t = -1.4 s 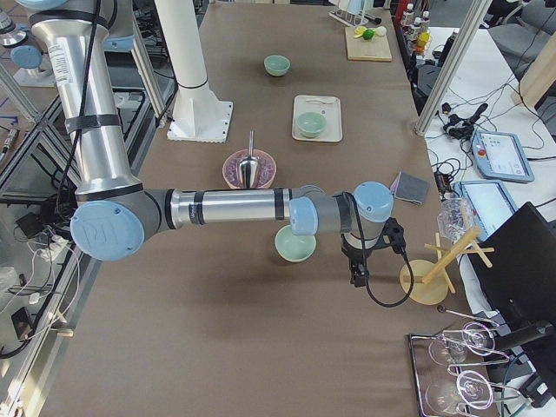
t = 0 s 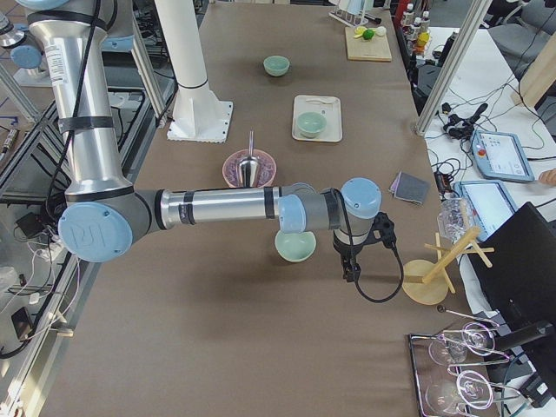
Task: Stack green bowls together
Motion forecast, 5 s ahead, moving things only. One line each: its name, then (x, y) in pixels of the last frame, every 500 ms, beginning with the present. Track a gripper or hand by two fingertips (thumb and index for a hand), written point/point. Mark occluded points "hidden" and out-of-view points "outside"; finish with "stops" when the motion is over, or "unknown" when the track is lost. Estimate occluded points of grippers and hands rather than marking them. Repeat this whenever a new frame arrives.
light green bowl: (295, 243) (295, 243) (295, 243) (295, 243) (295, 243) (302, 225) (309, 203) (315, 168) (320, 131) (320, 112) (314, 117)
human hand: (544, 182)/(539, 178) (543, 185)/(538, 180) (543, 187)/(537, 183) (542, 189)/(536, 185) (542, 191)/(535, 186) (542, 192)/(535, 187) (542, 193)/(535, 188) (545, 194)/(539, 189) stops
robot's left gripper: outside outside outside outside outside outside outside/(313, 3) (301, 27)/(303, 32) (288, 46)/(289, 52) (285, 50)/(285, 56) (283, 53)/(283, 60)
robot's right gripper: (338, 245)/(347, 273) (331, 235)/(338, 263) (315, 242)/(322, 267) (305, 248)/(310, 270) (300, 250)/(305, 269) (299, 257)/(301, 266) (314, 223)/(314, 224) (336, 159)/(336, 160) (323, 128)/(323, 129) (317, 120)/(317, 120) (316, 118)/(314, 126)

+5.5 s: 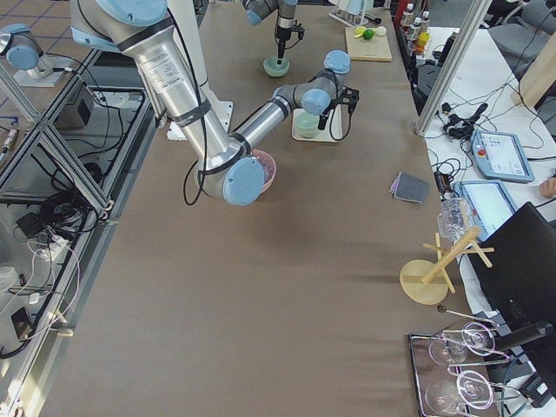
light green bowl: (276, 65) (286, 78) (294, 90) (301, 101) (308, 111) stops
robot's left gripper: (278, 59)/(278, 64) (281, 68)/(281, 69) (296, 84)/(296, 85) (303, 96)/(303, 97) (305, 105)/(305, 105) (308, 99)/(310, 104) (324, 56)/(326, 60) (322, 19)/(318, 25) (313, 4)/(307, 11) stops
robot's right gripper: (325, 111)/(321, 129) (338, 127)/(334, 147) (344, 160)/(343, 182) (340, 181)/(341, 203) (340, 182)/(340, 205) (340, 183)/(341, 206) (341, 193)/(342, 218) (335, 230)/(340, 257) (326, 259)/(334, 288) (321, 264)/(329, 293) (319, 265)/(327, 295)

